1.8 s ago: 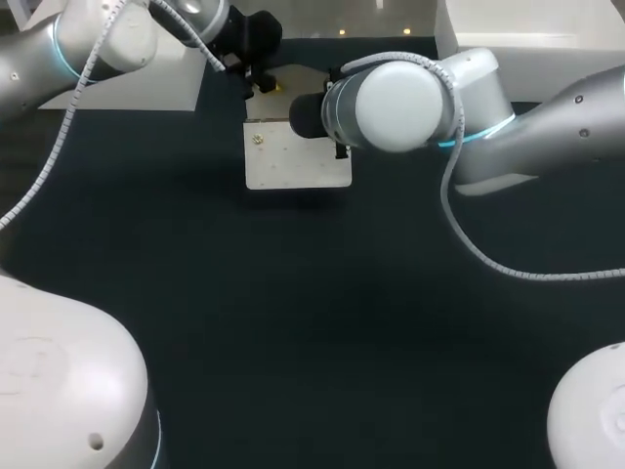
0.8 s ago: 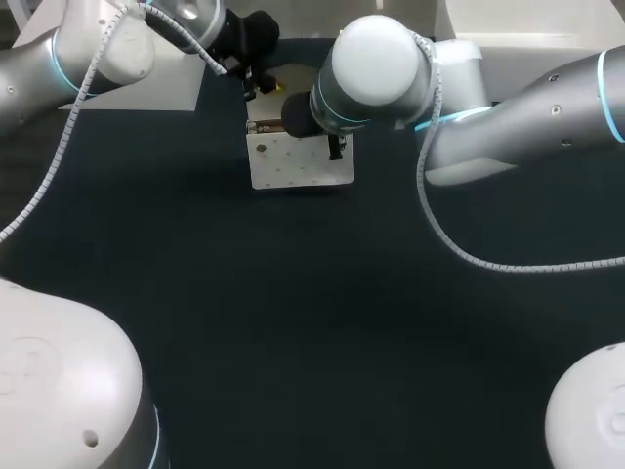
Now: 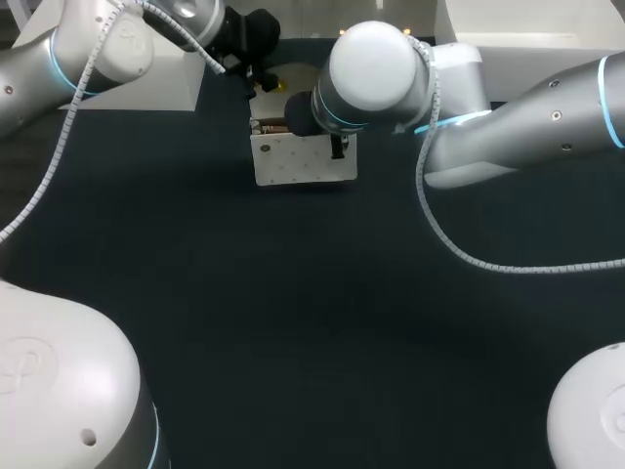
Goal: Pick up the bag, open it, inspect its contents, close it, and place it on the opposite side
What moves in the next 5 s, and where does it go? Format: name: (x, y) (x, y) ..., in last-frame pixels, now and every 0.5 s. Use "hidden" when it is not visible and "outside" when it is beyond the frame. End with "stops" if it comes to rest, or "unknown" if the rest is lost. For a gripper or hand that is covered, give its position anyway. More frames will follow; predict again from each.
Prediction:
white handbag: (302, 129) (304, 128) (305, 127) (306, 128) (307, 128) (307, 128) (307, 128) (306, 135) (302, 143) (303, 145) (304, 147)
robot's left gripper: (280, 81) (281, 85) (282, 87) (286, 89) (286, 90) (286, 89) (287, 88) (288, 86) (286, 96) (288, 98) (290, 109)
robot's right gripper: (326, 120) (325, 131) (326, 141) (326, 141) (325, 141) (326, 140) (326, 136) (326, 116) (327, 114) (329, 137) (332, 157)

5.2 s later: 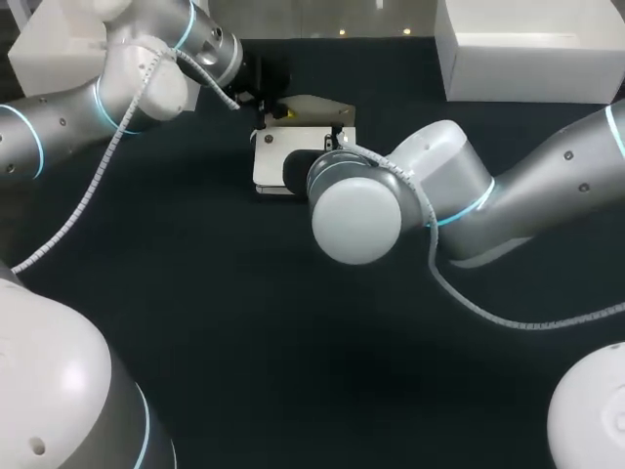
white handbag: (305, 149) (304, 154) (302, 161) (301, 166) (300, 167) (300, 170) (300, 173) (300, 175) (300, 172) (300, 175) (300, 177)
robot's left gripper: (290, 109) (289, 118) (288, 129) (286, 133) (285, 135) (287, 136) (289, 139) (286, 145) (280, 130) (280, 146) (278, 160)
robot's right gripper: (331, 157) (325, 165) (326, 186) stops

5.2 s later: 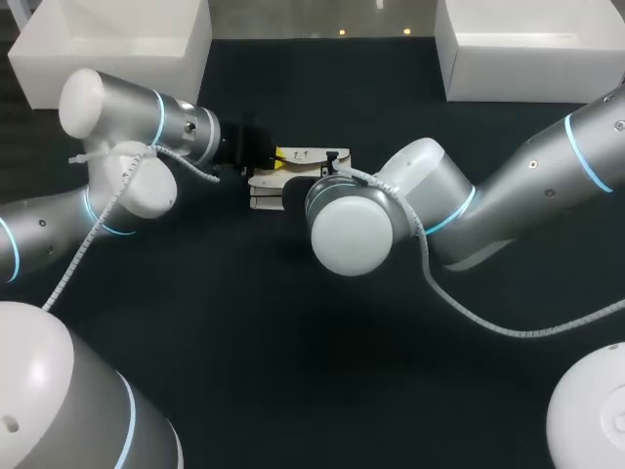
robot's left gripper: (279, 159) (280, 156) (282, 155) (284, 154) (279, 161) (285, 154) (284, 158) (287, 158) (284, 157) (280, 148) (268, 144)

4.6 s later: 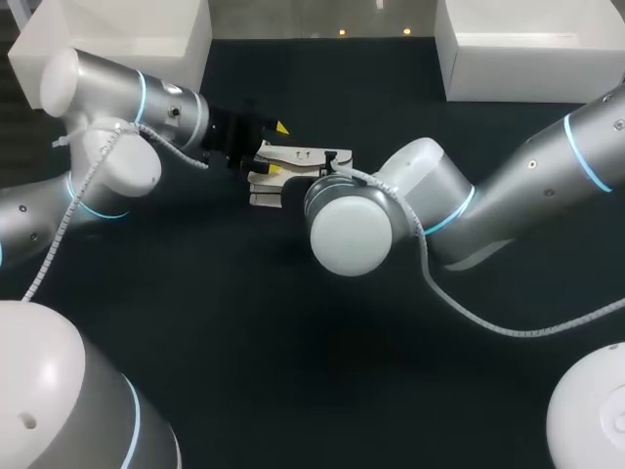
robot's left gripper: (278, 148) (264, 142) (242, 144) (242, 141) (245, 138) (240, 137) (238, 137) (238, 149) (246, 156) (249, 160) (252, 158)
robot's right gripper: (326, 184) (326, 173) (341, 155) (341, 150) (349, 140) (357, 136) (362, 137) (355, 143) (351, 162) stops

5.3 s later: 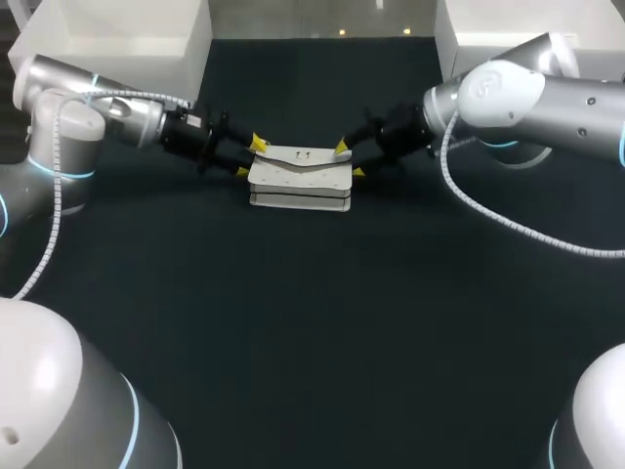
white handbag: (301, 177) (301, 177) (301, 177) (300, 179) (299, 179) (301, 179) (301, 179) (299, 178) (288, 176) (270, 174) (255, 172)
robot's left gripper: (254, 157) (259, 159) (258, 161) (257, 162) (257, 163) (253, 162) (247, 170) (251, 173) (239, 169) (217, 171) (213, 171)
robot's right gripper: (347, 162) (345, 163) (346, 163) (346, 168) (346, 167) (350, 166) (363, 161) (374, 159) (389, 158) (401, 157) (405, 158)

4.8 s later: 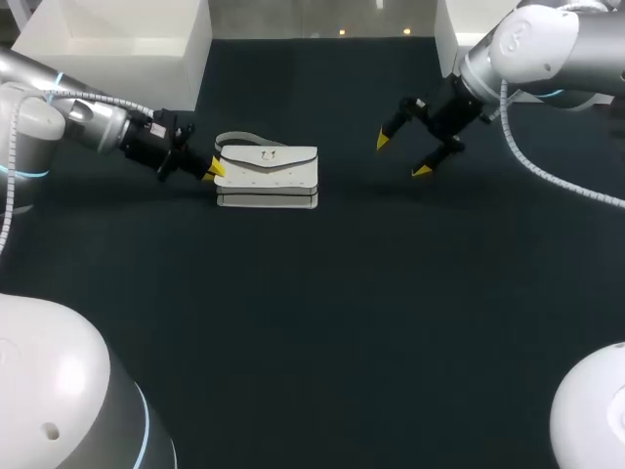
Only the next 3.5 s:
white handbag: (268, 174) (237, 169) (200, 162) (162, 155) (144, 153) (125, 150) (109, 146) (103, 142)
robot's left gripper: (217, 172) (186, 164) (148, 162) (111, 152) (90, 150) (69, 150) (56, 143) (49, 140)
robot's right gripper: (401, 158) (434, 149) (463, 135) (483, 125) (491, 121) stops

